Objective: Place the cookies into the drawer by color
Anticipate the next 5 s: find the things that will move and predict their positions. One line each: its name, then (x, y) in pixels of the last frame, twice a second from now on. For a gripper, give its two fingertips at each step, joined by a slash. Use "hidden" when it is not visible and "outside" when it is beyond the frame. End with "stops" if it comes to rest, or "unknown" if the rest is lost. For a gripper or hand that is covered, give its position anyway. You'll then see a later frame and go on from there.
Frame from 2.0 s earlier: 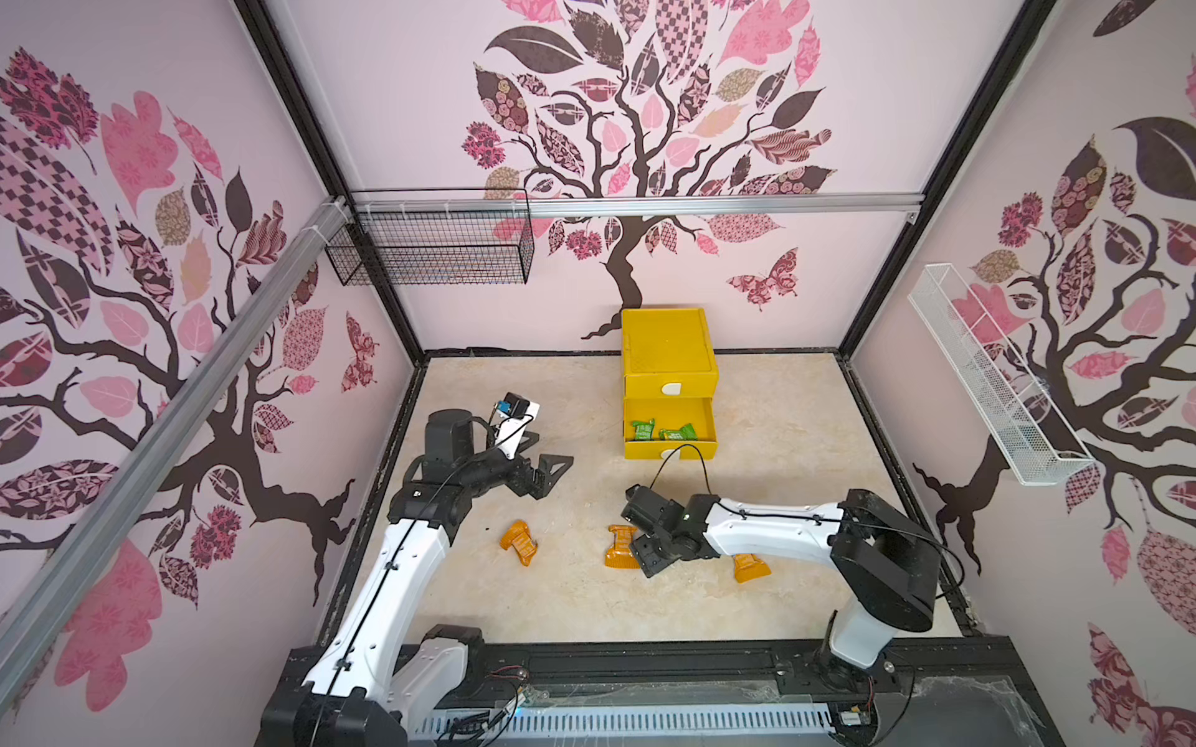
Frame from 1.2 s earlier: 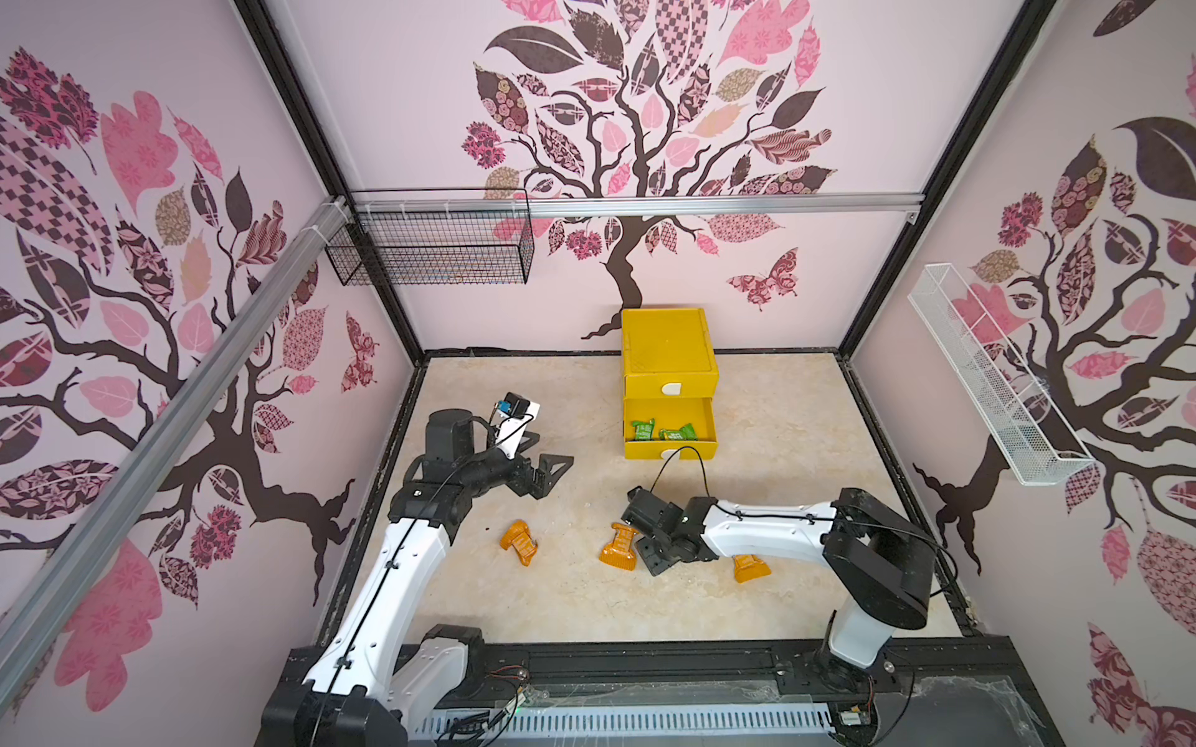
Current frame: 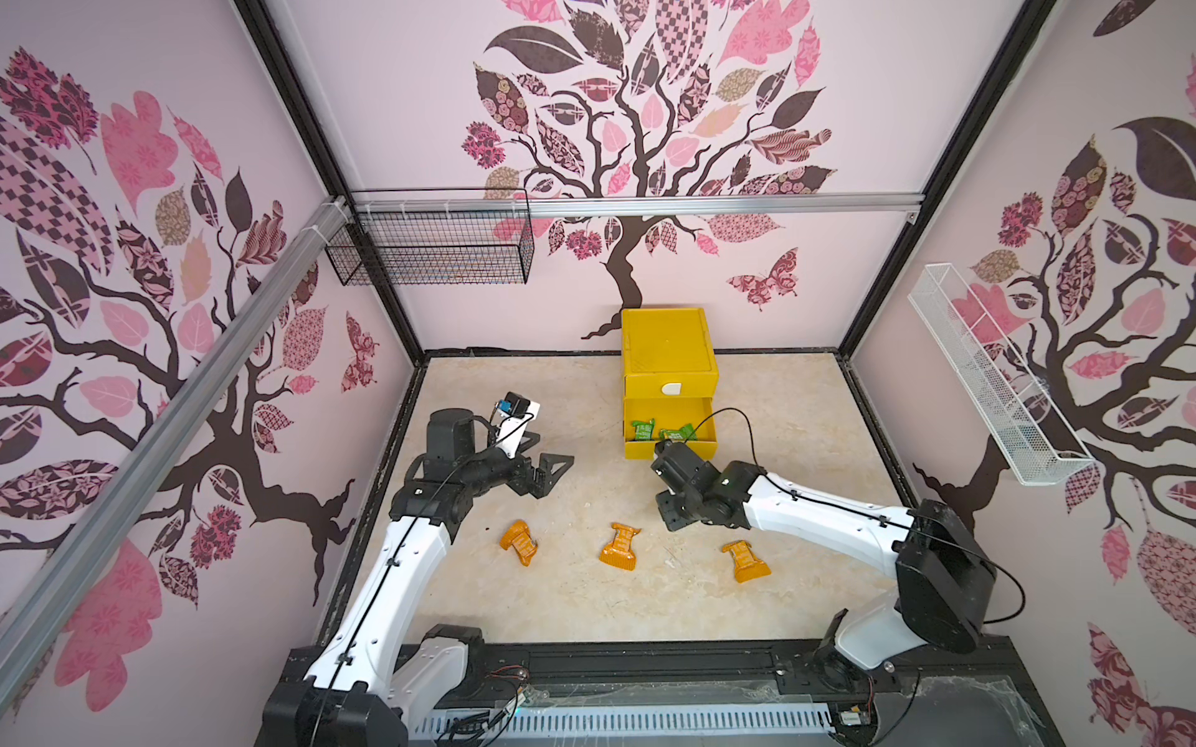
robot's left gripper: (539, 438)/(572, 460) (539, 437)/(572, 460) (539, 437)/(572, 460) (540, 437)/(573, 461) (542, 437)/(575, 460) (547, 400)/(584, 424) (557, 359)/(595, 373) (593, 348)/(624, 349) (613, 355)/(642, 353) stops
robot's right gripper: (662, 509)/(680, 501) (656, 451)/(675, 445) (657, 418)/(676, 413) (649, 413)/(678, 406) (658, 421)/(690, 413) (682, 442)/(723, 433) (700, 459)/(745, 453) (708, 455)/(746, 456) (703, 455)/(737, 458) (699, 447)/(728, 453) (692, 417)/(716, 425)

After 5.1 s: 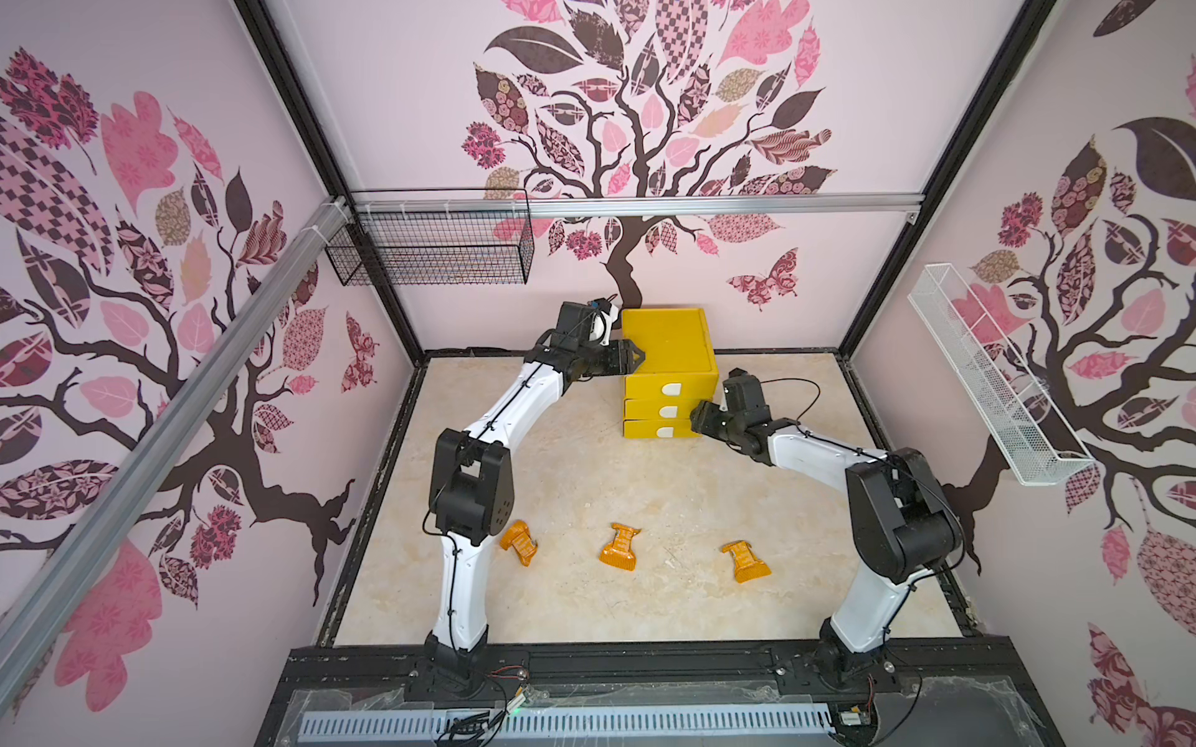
robot's right gripper: (692, 413)/(715, 420) (691, 414)/(712, 422) (668, 435)/(694, 438) (665, 439)/(682, 453) (663, 422)/(664, 442) (665, 423)/(666, 441) (664, 425)/(666, 440) (664, 426)/(665, 436) (670, 430)/(671, 441) (672, 442)/(674, 455) (677, 468)/(679, 481)

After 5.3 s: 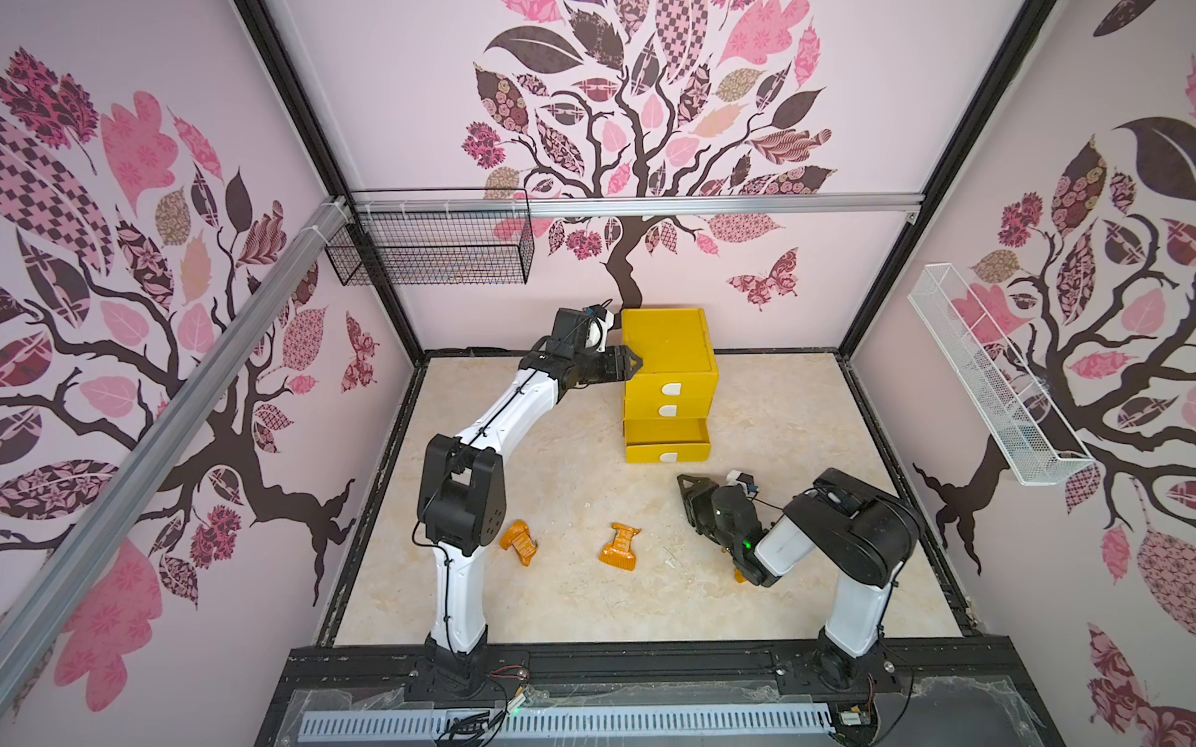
robot's left gripper: (615, 366)/(637, 362) (610, 369)/(637, 365) (588, 368)/(626, 371) (559, 400)/(599, 418) (537, 408)/(577, 426) stops
robot's right gripper: (681, 476)/(684, 489) (673, 421)/(697, 430) (666, 427)/(695, 426) (656, 424)/(683, 423) (657, 435)/(683, 435) (655, 436)/(681, 436) (654, 473)/(681, 462) (652, 452)/(669, 410) (665, 472)/(668, 428) (664, 473)/(665, 432) (663, 492)/(662, 451)

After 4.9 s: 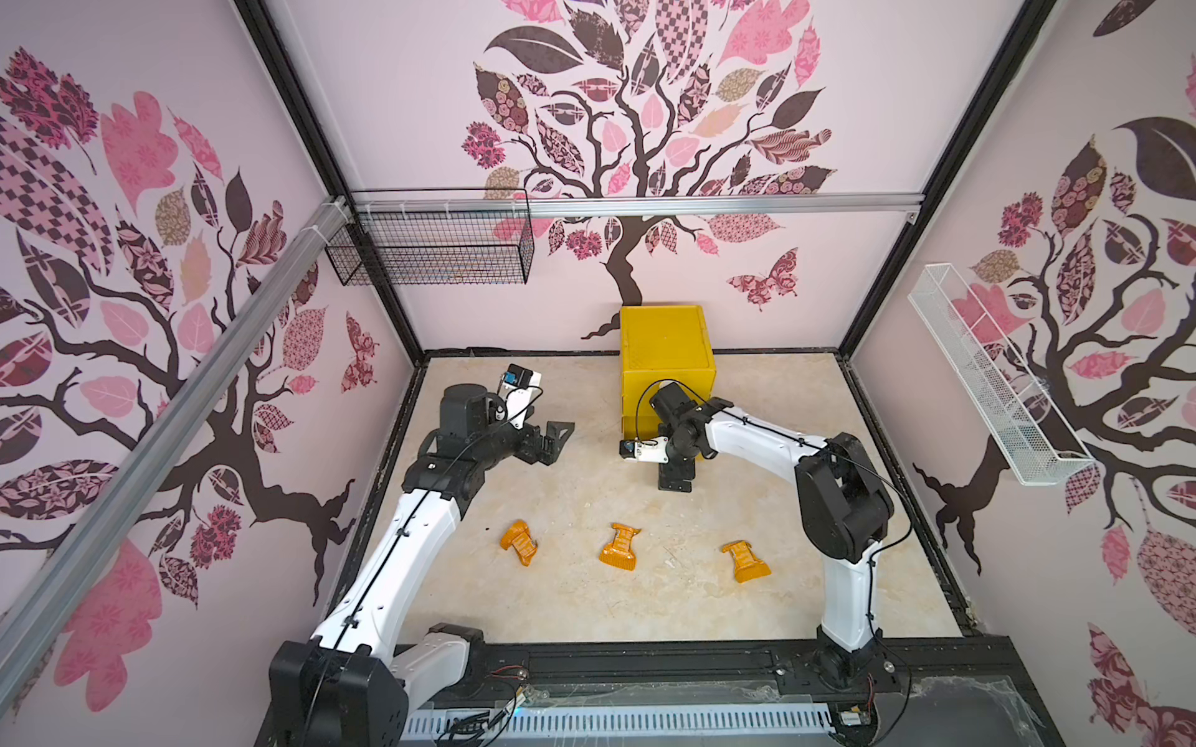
orange cookie packet: (746, 560) (746, 560) (746, 560) (746, 560) (746, 560) (746, 560) (746, 560) (742, 564) (742, 564) (710, 510) (693, 448)
robot's left gripper: (533, 409)/(573, 426) (534, 409)/(573, 426) (533, 409)/(572, 426) (529, 408)/(568, 426) (525, 417)/(564, 443) (528, 475)/(564, 500) (528, 472)/(563, 496) (529, 472)/(564, 497) stops
robot's right gripper: (664, 490)/(663, 448) (665, 503)/(662, 461) (670, 507)/(671, 462) (681, 484)/(715, 450) (706, 521)/(748, 509) (719, 538)/(758, 532) (720, 548)/(750, 543) (721, 552)/(740, 550) (723, 552)/(739, 551) (693, 494)/(709, 493) (682, 431)/(697, 432)

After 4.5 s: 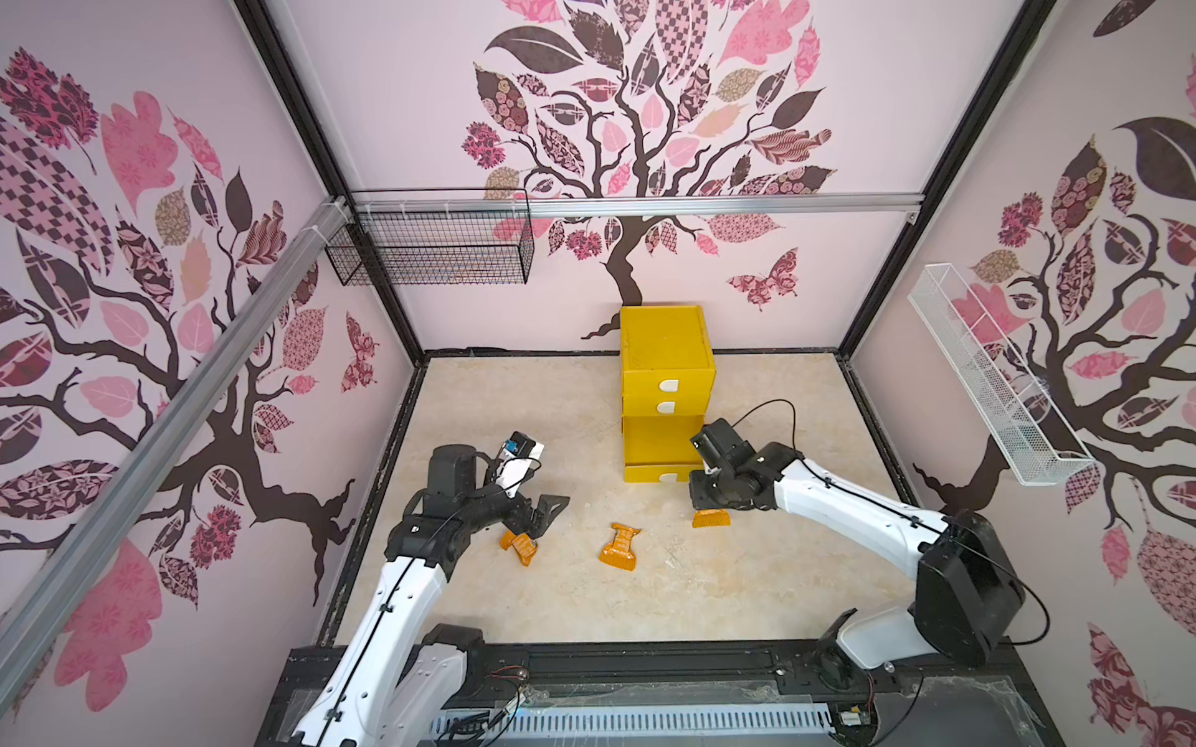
orange cookie packet: (710, 510) (693, 448) (684, 445) stops
orange cookie packet: (520, 542) (520, 542) (520, 542) (520, 542) (520, 542) (520, 542) (520, 542) (520, 542) (524, 545) (544, 521) (568, 490)
robot's left gripper: (535, 473)/(568, 501) (536, 475)/(570, 503) (537, 476)/(570, 505) (537, 479)/(570, 509) (536, 497)/(561, 540) (533, 516)/(545, 565) (527, 530)/(524, 581) (525, 530)/(514, 578) (529, 538)/(519, 570) (528, 539)/(524, 555) (556, 496)/(555, 513)
robot's right gripper: (693, 494)/(709, 493) (682, 431)/(697, 432) (671, 424)/(692, 423) (677, 428)/(701, 427) (707, 434)/(746, 430) (739, 455)/(789, 444) (753, 490)/(802, 477) (749, 502)/(797, 488) (755, 498)/(804, 486) stops

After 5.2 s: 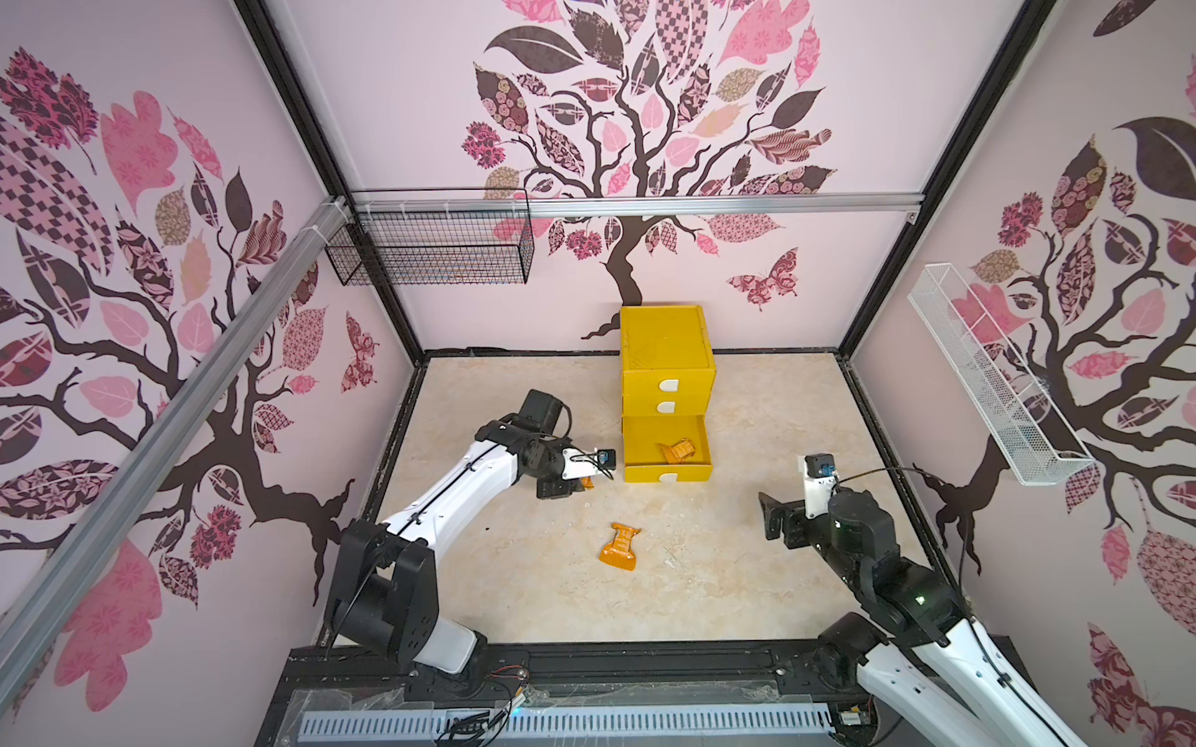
orange cookie packet: (577, 478) (623, 461) (648, 451) stops
robot's left gripper: (582, 471)/(582, 488) (639, 451)/(640, 467) (654, 434)/(656, 458) (650, 413)/(660, 454) (630, 414)/(646, 459) (576, 430)/(601, 473) (537, 452)/(571, 485) (529, 447)/(565, 475) stops
robot's right gripper: (759, 495)/(809, 485) (760, 496)/(811, 485) (760, 496)/(811, 486) (755, 498)/(805, 488) (743, 506)/(789, 494) (699, 524)/(742, 508) (639, 541)/(683, 523) (609, 547)/(647, 532) (606, 551)/(637, 541) (599, 534)/(628, 526) (611, 528)/(625, 523)

